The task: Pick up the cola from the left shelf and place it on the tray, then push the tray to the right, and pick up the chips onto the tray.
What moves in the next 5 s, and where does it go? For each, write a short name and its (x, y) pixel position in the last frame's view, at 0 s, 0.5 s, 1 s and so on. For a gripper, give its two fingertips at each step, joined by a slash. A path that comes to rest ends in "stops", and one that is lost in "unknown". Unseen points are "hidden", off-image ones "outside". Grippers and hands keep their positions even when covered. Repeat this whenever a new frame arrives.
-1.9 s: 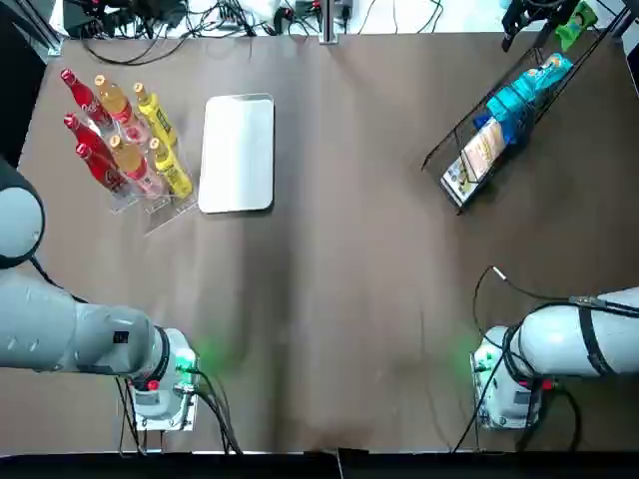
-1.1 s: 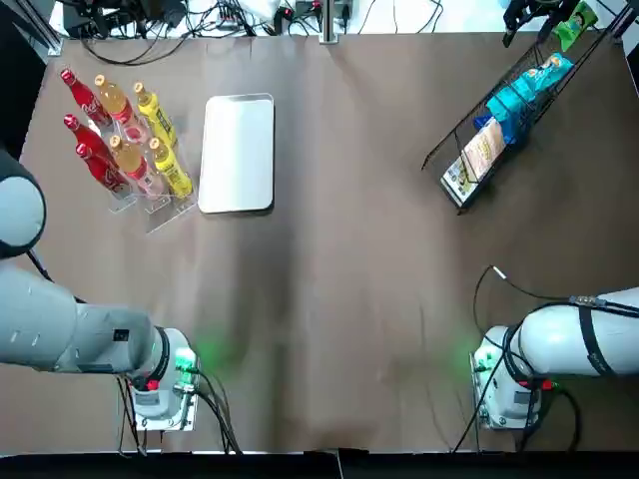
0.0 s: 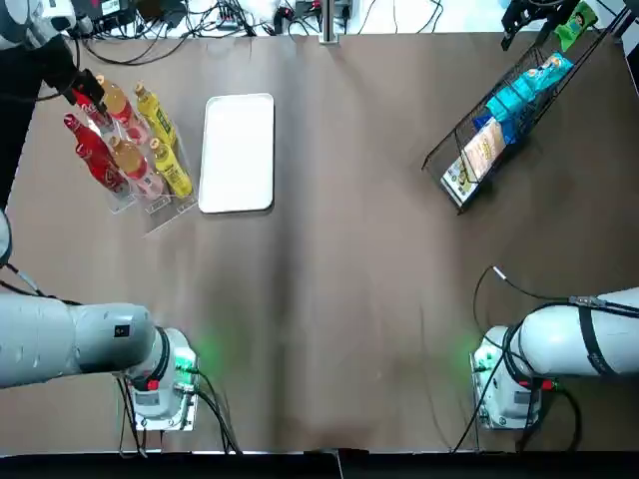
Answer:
red cola bottle: (93, 144) (93, 144) (93, 144) (93, 144) (93, 144) (82, 123) (98, 110) (152, 107) (192, 111) (212, 123) (226, 133)
left gripper: (77, 106)/(105, 113) (80, 121)/(108, 125) (77, 125)/(96, 132) (76, 132)/(88, 127) (76, 133)/(85, 127) (62, 108)/(71, 103) (76, 92)/(86, 87) (135, 88)/(146, 84) (178, 89)/(190, 86) (198, 101)/(212, 98) (206, 105)/(227, 102)
right gripper: (504, 51)/(537, 47) (503, 56)/(536, 52) (511, 57)/(543, 51) (541, 65)/(570, 57) (537, 78)/(563, 66) (535, 75)/(560, 63) (534, 74)/(557, 63) (535, 76)/(554, 67) (537, 76)/(552, 69) (542, 75)/(550, 71) (545, 74)/(549, 72)

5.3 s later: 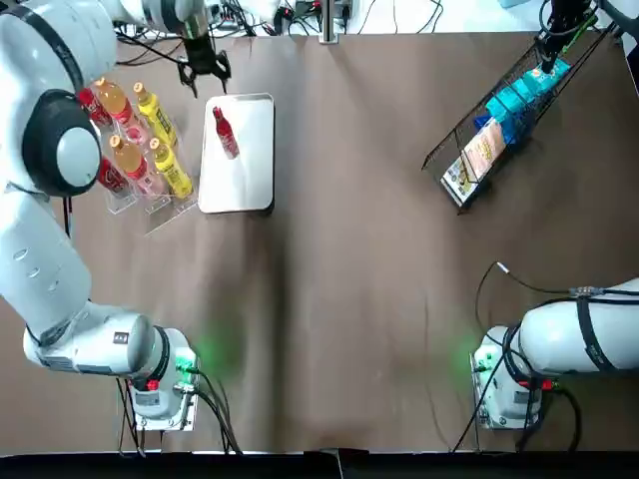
red cola bottle: (226, 133) (226, 133) (226, 133) (226, 133) (226, 133) (228, 133) (258, 138) (295, 147) (321, 155) (332, 158) (333, 158)
white rectangular tray: (237, 154) (237, 154) (237, 154) (237, 154) (237, 154) (240, 154) (268, 159) (303, 167) (328, 175) (338, 177) (339, 177)
turquoise chips bag: (546, 77) (547, 62) (540, 47) (522, 48) (503, 49) (475, 60) (457, 73) (439, 86) (422, 104) (410, 123) (397, 135)
left gripper: (196, 97)/(226, 93) (174, 109)/(203, 108) (185, 137)/(209, 135) (193, 146)/(208, 144) (202, 155)/(207, 154) (205, 155)/(209, 153) (232, 158)/(236, 156) (266, 165)/(270, 164) (291, 173)/(295, 172) (299, 175)/(303, 173) (273, 143)/(286, 142)
right gripper: (545, 73)/(549, 71) (548, 56)/(552, 54) (541, 41)/(545, 39) (523, 43)/(527, 41) (504, 45)/(508, 44) (476, 57)/(480, 56) (458, 70)/(462, 69) (440, 83)/(444, 82) (422, 101)/(426, 100) (409, 120)/(413, 119) (396, 133)/(400, 132)

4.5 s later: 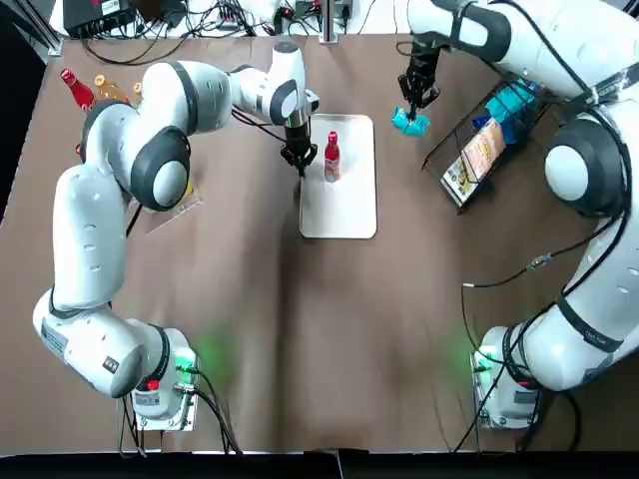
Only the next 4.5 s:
turquoise chips bag: (410, 122) (397, 134) (384, 147) (372, 159) (369, 162) stops
left gripper: (301, 177)/(305, 175) (274, 145)/(287, 144) (248, 113)/(270, 113) (220, 82)/(250, 82) (164, 48)/(201, 47) (124, 35)/(163, 34) (117, 34)/(156, 34) stops
right gripper: (409, 119)/(413, 118) (397, 132)/(401, 131) (384, 145)/(388, 144) (372, 158)/(376, 155) (369, 161)/(374, 152) (370, 137)/(378, 125) (395, 89)/(400, 83) (441, 49)/(449, 56) (486, 37)/(497, 41) (524, 36)/(540, 39)

